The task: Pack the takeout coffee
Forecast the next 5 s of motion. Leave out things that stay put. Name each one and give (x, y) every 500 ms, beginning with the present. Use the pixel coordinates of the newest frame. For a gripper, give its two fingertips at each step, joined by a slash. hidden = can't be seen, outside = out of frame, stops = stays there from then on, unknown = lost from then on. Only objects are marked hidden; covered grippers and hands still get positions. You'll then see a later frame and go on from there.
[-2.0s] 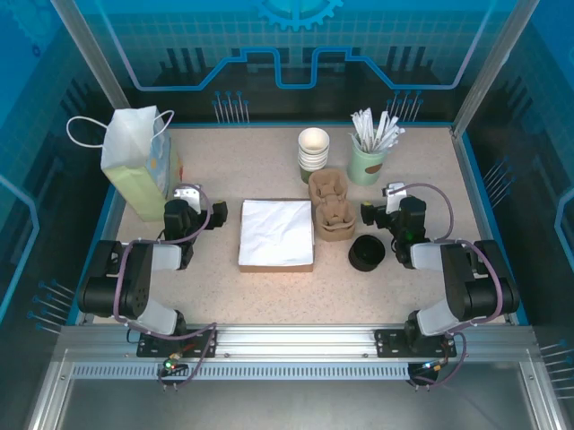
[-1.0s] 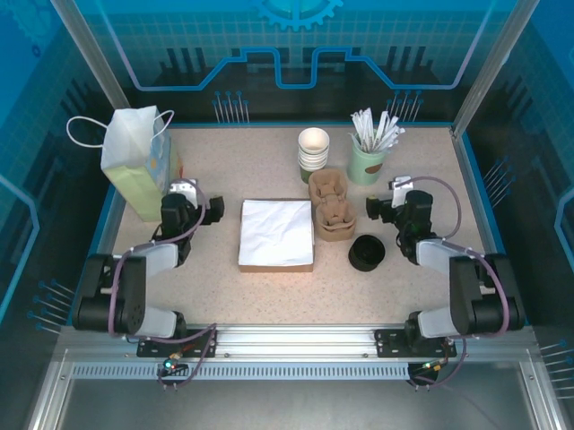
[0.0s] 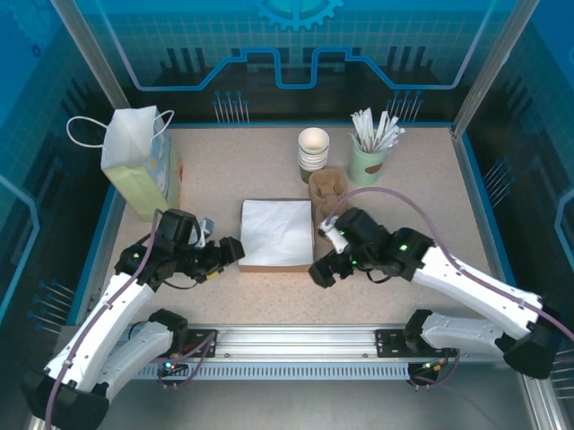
cardboard box of white napkins: (276, 236) (276, 236) (274, 232) (258, 217) (247, 199) (246, 184) stops
robot's left gripper: (223, 268)/(243, 255) (248, 287)/(261, 278) (256, 278)/(263, 273) (250, 267)/(257, 261) (243, 236)/(249, 231) (240, 222)/(248, 216) (229, 214)/(246, 202) (223, 231)/(246, 219) (220, 226)/(243, 217) stops
robot's right gripper: (315, 270)/(340, 250) (304, 283)/(323, 265) (298, 279)/(312, 265) (284, 258)/(297, 247) (270, 233)/(284, 223) (264, 222)/(279, 212) (272, 216)/(291, 204) (301, 215)/(330, 202) (331, 198)/(362, 195) (325, 158)/(352, 162) (320, 139)/(337, 146)

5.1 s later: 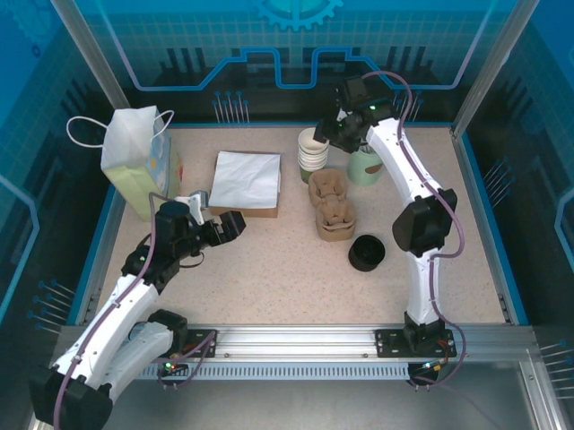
green paper cup: (313, 147) (313, 147) (311, 149) (312, 144) (312, 139) (317, 125) (311, 171) (298, 217) (286, 233) (283, 236) (279, 238)
robot's left gripper: (219, 226)/(243, 218) (219, 226)/(243, 218) (219, 226)/(243, 218) (219, 226)/(243, 219) (219, 224)/(243, 216) (218, 220)/(241, 210) (219, 222)/(238, 207) (221, 232)/(239, 215) stops
robot's right gripper: (319, 140)/(335, 146) (324, 144)/(331, 147) (326, 145)/(328, 146) (326, 145)/(327, 146) (326, 142)/(327, 142) (334, 121)/(335, 121) (338, 156)/(339, 157) (313, 224)/(314, 224) (303, 230)/(304, 230) (299, 226)/(303, 227) (302, 216)/(312, 217)

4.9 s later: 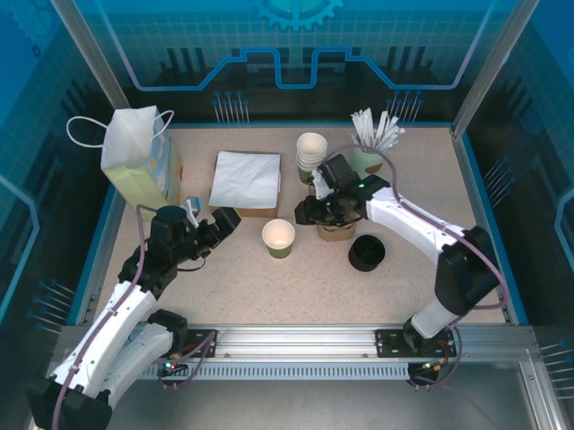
black cup lid: (368, 249) (368, 249) (368, 249) (367, 249) (368, 250) (370, 252) (371, 252) (360, 230) (343, 207) (335, 206) (330, 207)
robot's left gripper: (221, 234)/(239, 216) (236, 237)/(256, 224) (242, 234)/(262, 221) (241, 233)/(261, 220) (241, 233)/(261, 220) (241, 233)/(261, 220) (241, 233)/(261, 221) (255, 220)/(276, 220) (297, 183)/(311, 220) (323, 186)/(332, 226) (326, 189)/(332, 224)
robot's right gripper: (297, 220)/(307, 221) (353, 218)/(368, 220) (351, 250)/(366, 251) (351, 252)/(361, 253) (353, 253)/(357, 254) (355, 254)/(359, 255) (356, 253)/(360, 253) (354, 234)/(356, 235) (336, 206)/(337, 206) (327, 206)/(328, 206) (325, 203)/(326, 204)

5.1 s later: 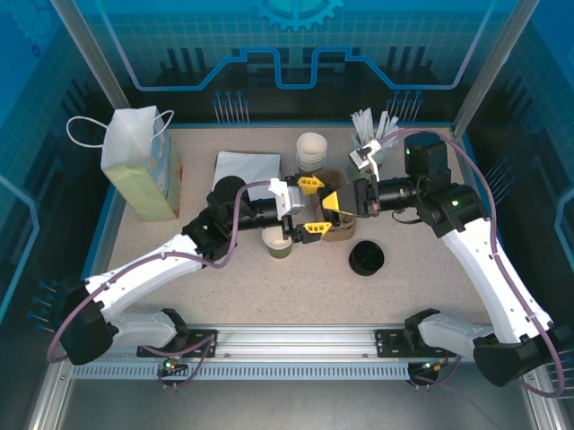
black cup lid: (330, 207) (329, 206) (324, 211) (303, 219) (282, 226) (280, 227) (278, 229) stops
robot's left gripper: (326, 190)/(332, 223) (326, 191)/(331, 221) (324, 198)/(329, 225) (303, 209)/(307, 236) (278, 218)/(279, 243) (273, 222)/(270, 245) (277, 220)/(273, 242) (279, 221)/(274, 242) (281, 218)/(275, 244) (281, 212)/(278, 243) (257, 195)/(271, 231)
robot's right gripper: (325, 204)/(326, 205) (325, 205)/(325, 206) (325, 208)/(328, 210) (342, 210)/(350, 212) (383, 221)/(405, 225) (392, 226)/(413, 230) (392, 227)/(413, 231) (391, 227)/(412, 231) (390, 228)/(410, 232) (388, 228)/(407, 232) (374, 224)/(389, 227)

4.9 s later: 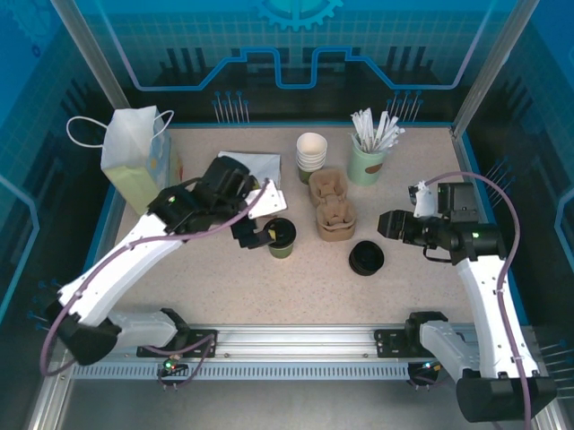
robot's left gripper: (262, 195)/(272, 232) (228, 206)/(258, 217) (236, 241)/(260, 231) (249, 243)/(269, 230) (251, 245)/(269, 234) (251, 247)/(269, 236) (254, 246)/(272, 236) (255, 246)/(273, 236) (256, 248)/(272, 238) (257, 247)/(272, 238) (251, 249)/(274, 235)
robot's right gripper: (379, 224)/(394, 227) (335, 222)/(350, 222) (295, 221)/(310, 218) (286, 222)/(301, 219) (285, 225)/(299, 222) (286, 226)/(297, 224) (287, 227)/(296, 226) (288, 229)/(296, 227) (289, 231)/(296, 229) (288, 231)/(296, 229) (284, 225)/(300, 223)

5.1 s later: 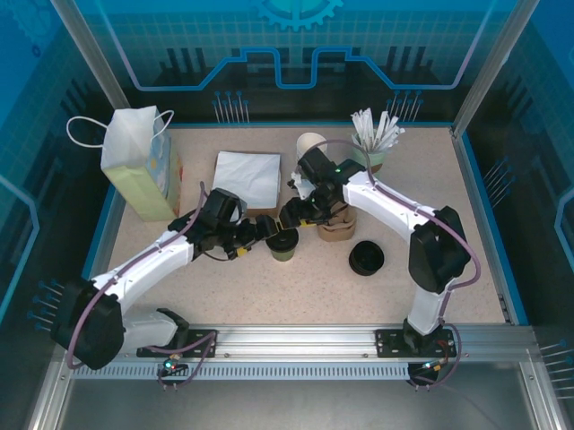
green paper cup: (283, 242) (277, 241) (272, 240) stops
black cup lid: (282, 236) (277, 235) (271, 234) stops
robot's left gripper: (251, 247)/(275, 232) (239, 241)/(263, 225) (233, 242)/(258, 227) (226, 243)/(249, 226) (234, 241)/(255, 225) (241, 232)/(260, 217) (244, 233)/(261, 219) (244, 234)/(260, 221) (241, 234)/(260, 219) (224, 222)/(247, 208) (204, 235)/(227, 225)
robot's right gripper: (285, 227)/(301, 226) (285, 238)/(300, 238) (273, 226)/(287, 227) (259, 218)/(272, 220) (274, 220)/(290, 220) (275, 232)/(291, 231) (276, 235)/(291, 234) (276, 236)/(289, 235) (276, 230)/(292, 227) (291, 219)/(310, 210) (303, 221)/(331, 206)

